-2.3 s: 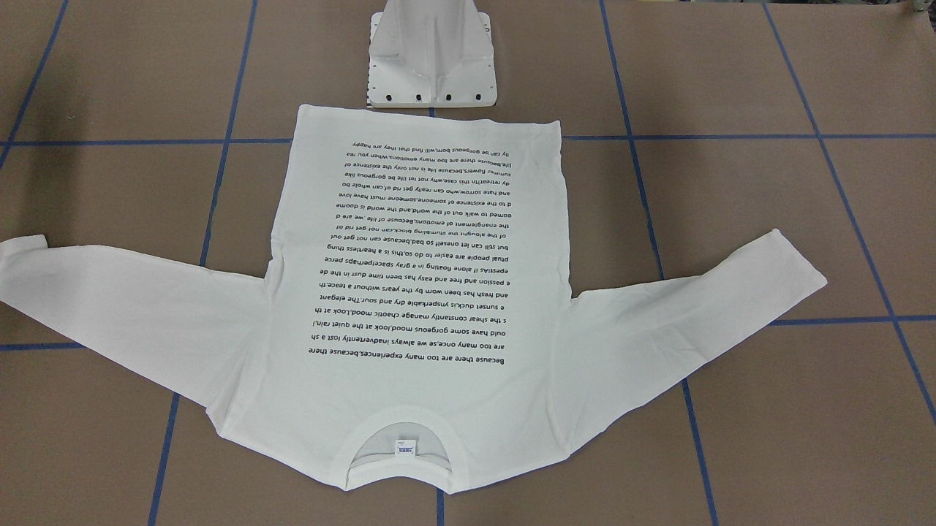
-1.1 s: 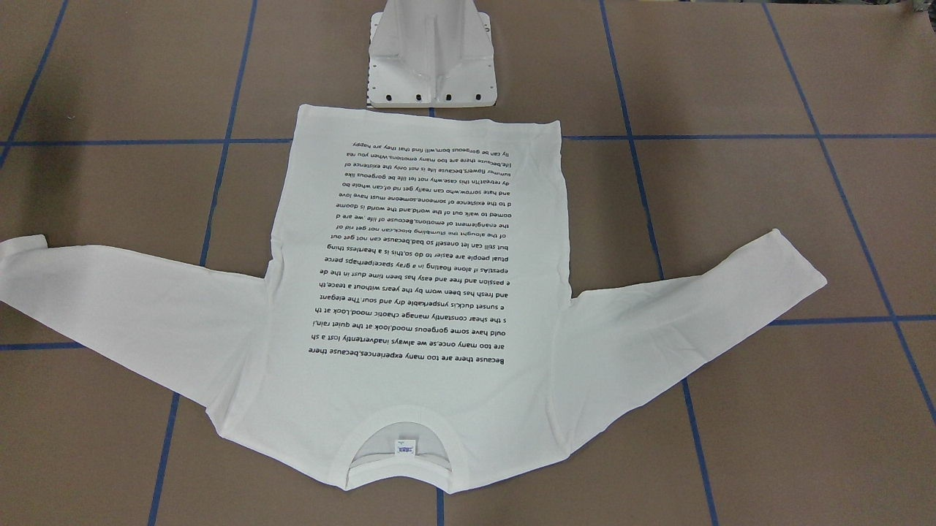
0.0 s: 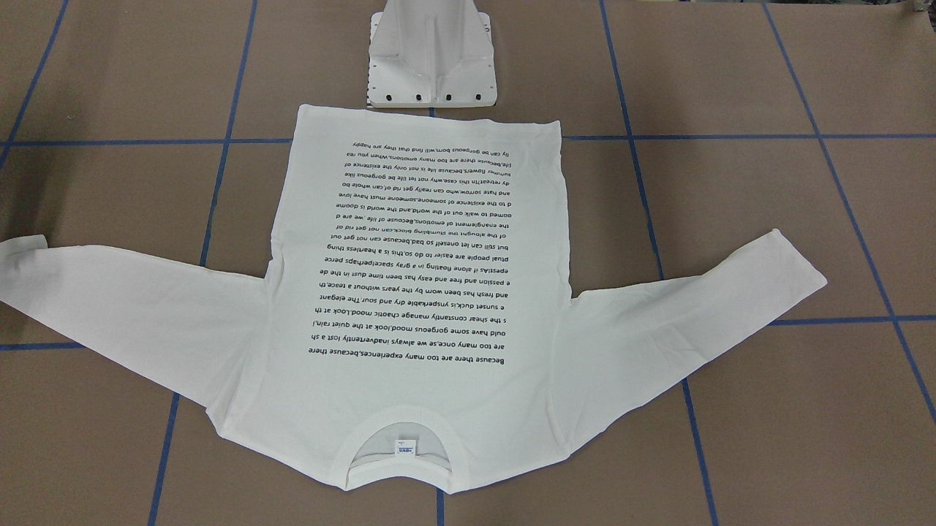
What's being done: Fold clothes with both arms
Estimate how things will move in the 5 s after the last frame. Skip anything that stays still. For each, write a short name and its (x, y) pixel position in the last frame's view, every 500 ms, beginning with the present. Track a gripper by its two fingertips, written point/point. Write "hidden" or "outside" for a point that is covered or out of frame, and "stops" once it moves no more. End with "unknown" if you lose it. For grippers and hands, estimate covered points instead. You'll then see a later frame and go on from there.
white long-sleeve shirt: (415, 304) (418, 304) (420, 304) (427, 304) (440, 304) (450, 304) stops
robot's left gripper: outside outside outside outside outside outside outside outside/(934, 114) outside/(912, 131) (916, 207)/(873, 199) (863, 252)/(823, 247)
robot's right gripper: outside outside (1, 265)/outside (151, 271)/(150, 271) (385, 309)/(383, 309) (529, 321)/(528, 321) (553, 308)/(552, 308) (557, 309)/(551, 306) (586, 313)/(546, 295) (512, 307)/(469, 285) (459, 307)/(419, 285)

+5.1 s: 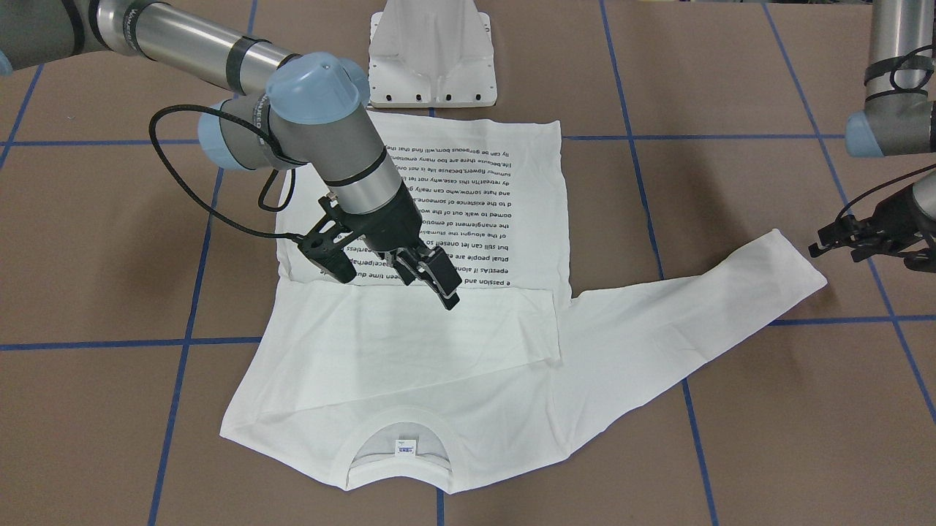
white long-sleeve shirt: (450, 304) (450, 304) (450, 304) (450, 304) (449, 304) (446, 304) (439, 304) (432, 303) (424, 302) (416, 301) (415, 301)
robot's left gripper: (853, 257)/(812, 253) (837, 273)/(799, 269) (830, 281)/(800, 278) (827, 280)/(803, 278) (809, 281)/(808, 281) (759, 276)/(758, 276) (619, 252)/(618, 252) (432, 235)/(431, 235) (300, 259)/(299, 259) (281, 279)/(280, 279) (279, 270)/(256, 267)
robot's right gripper: (453, 306)/(414, 284) (446, 304)/(407, 282) (445, 304)/(407, 282) (448, 303)/(409, 281) (443, 305)/(405, 282) (363, 318)/(324, 298) (243, 321)/(202, 304) (193, 306)/(151, 292) (167, 288)/(125, 276) (158, 282)/(115, 269) (160, 280)/(119, 267)

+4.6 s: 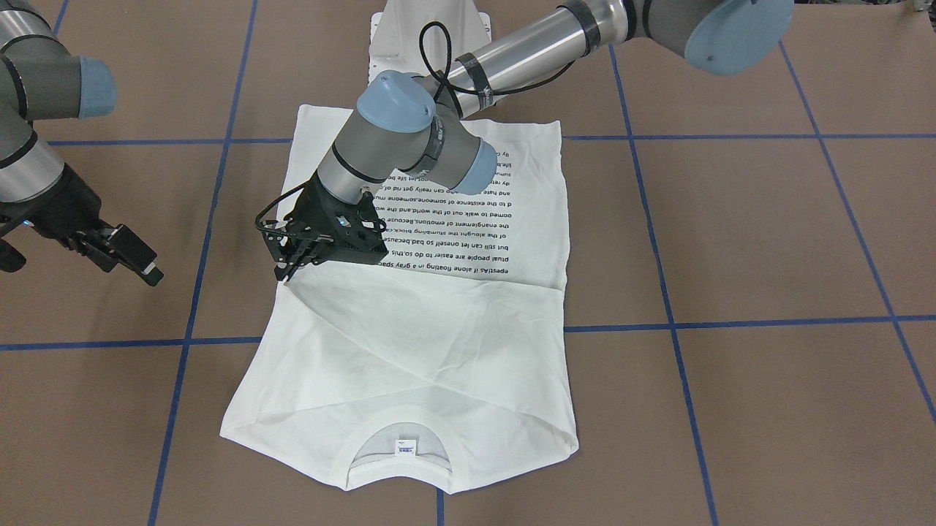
robot's left gripper: (281, 278)/(280, 278) (281, 267)/(250, 263) (332, 243)/(300, 237) (455, 233)/(426, 226) (484, 238)/(454, 232) (484, 238)/(454, 233) (484, 238)/(454, 233) (484, 238)/(454, 232) (498, 231)/(470, 229) (538, 162)/(513, 163) (548, 124)/(526, 130)
robot's right gripper: (157, 281)/(115, 269) (163, 279)/(122, 266) (264, 230)/(227, 220) (333, 140)/(298, 125) (337, 113)/(310, 96) (323, 120)/(299, 102) (319, 120)/(299, 104) (313, 116)/(305, 109) (313, 104)/(312, 103) (315, 95)/(315, 94) (314, 96)/(314, 95)

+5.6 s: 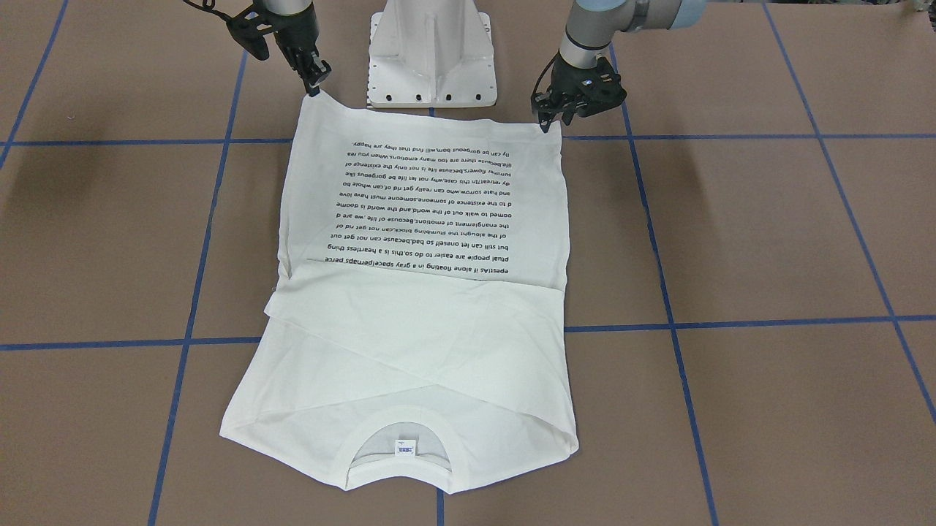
white long-sleeve shirt: (415, 300) (415, 300) (415, 300) (416, 297) (417, 291) (419, 280) (421, 281) (424, 305) (425, 323) (425, 337) (424, 340)
robot's left gripper: (562, 125)/(542, 131) (567, 125)/(547, 132) (563, 126)/(548, 131) (553, 125)/(552, 125) (538, 94)/(537, 94) (527, 68)/(526, 68) (544, 106)/(544, 106) (568, 195)/(567, 195) (587, 270)/(587, 270) (607, 336)/(606, 336) (601, 369)/(601, 369)
robot's right gripper: (314, 96)/(314, 95) (315, 95)/(314, 94) (315, 93)/(315, 93) (315, 93)/(315, 93) (308, 91)/(307, 90) (304, 81)/(303, 80) (286, 113)/(286, 113) (276, 183)/(275, 183) (261, 282)/(260, 282) (252, 374)/(251, 373) (262, 399)/(262, 399)

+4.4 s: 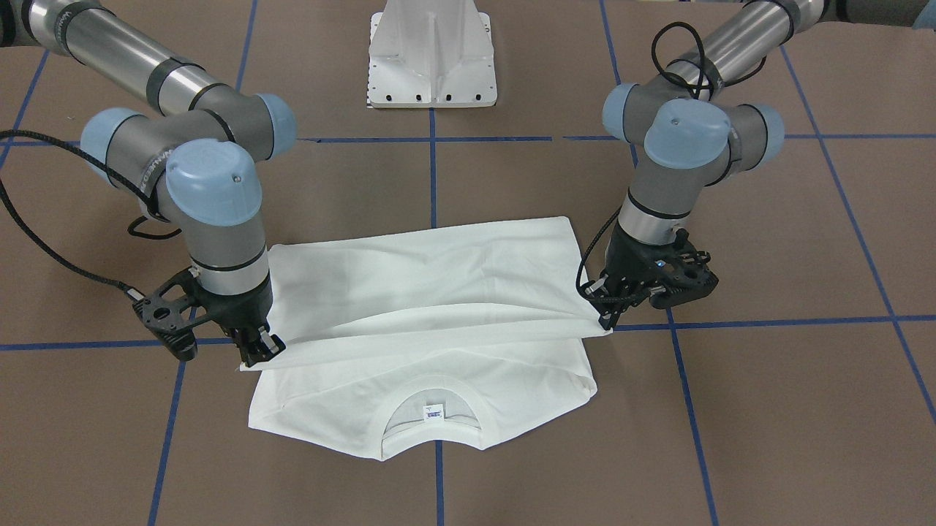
white long-sleeve shirt: (426, 336) (424, 340) (424, 340) (424, 340) (424, 340) (424, 340) (424, 340) (422, 336) (400, 296) (363, 231) (338, 187)
robot's left gripper: (606, 326)/(606, 326) (602, 366)/(602, 367) (599, 377)/(599, 377) (613, 378)/(591, 382) (627, 378)/(601, 382) (636, 375)/(610, 378) (648, 380)/(622, 384) (661, 386)/(635, 390) (657, 384)/(630, 387) (624, 337)/(598, 337) (568, 265)/(543, 266)
robot's right gripper: (253, 361)/(252, 361) (261, 399)/(260, 398) (263, 400)/(262, 399) (264, 396)/(244, 378) (257, 317)/(222, 288) (279, 285)/(248, 256) (287, 283)/(259, 258) (281, 266)/(279, 264) (284, 163)/(283, 163) (287, 57)/(286, 56) (281, 57)/(264, 47)

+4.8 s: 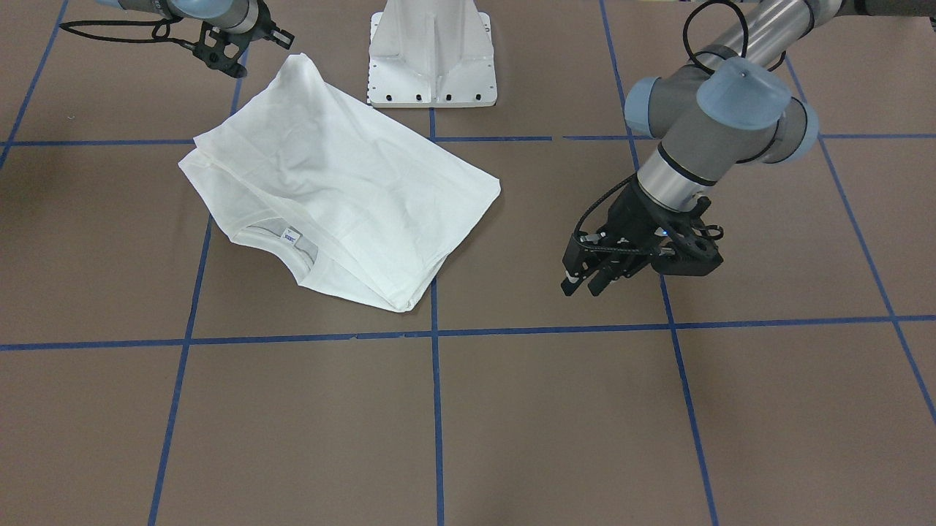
white long-sleeve shirt: (338, 187) (338, 187) (338, 187) (338, 187) (338, 187) (352, 203) (385, 241) (415, 275) (430, 292) stops
robot's left gripper: (591, 293)/(565, 293) (531, 213)/(506, 216) (499, 171)/(475, 180) (497, 171)/(474, 179) (498, 178)/(478, 185) (497, 192)/(496, 192) (536, 252)/(535, 252) (543, 365)/(542, 365) (545, 394)/(532, 396) (558, 352)/(529, 354) (561, 348)/(532, 349)
robot's right gripper: (280, 40)/(270, 34) (298, 165)/(266, 140) (294, 252)/(256, 228) (286, 258)/(247, 234) (282, 259)/(243, 234) (281, 259)/(243, 234) (283, 255)/(245, 231) (291, 251)/(252, 227) (321, 234)/(281, 214) (369, 203)/(334, 183) (383, 182)/(354, 162)

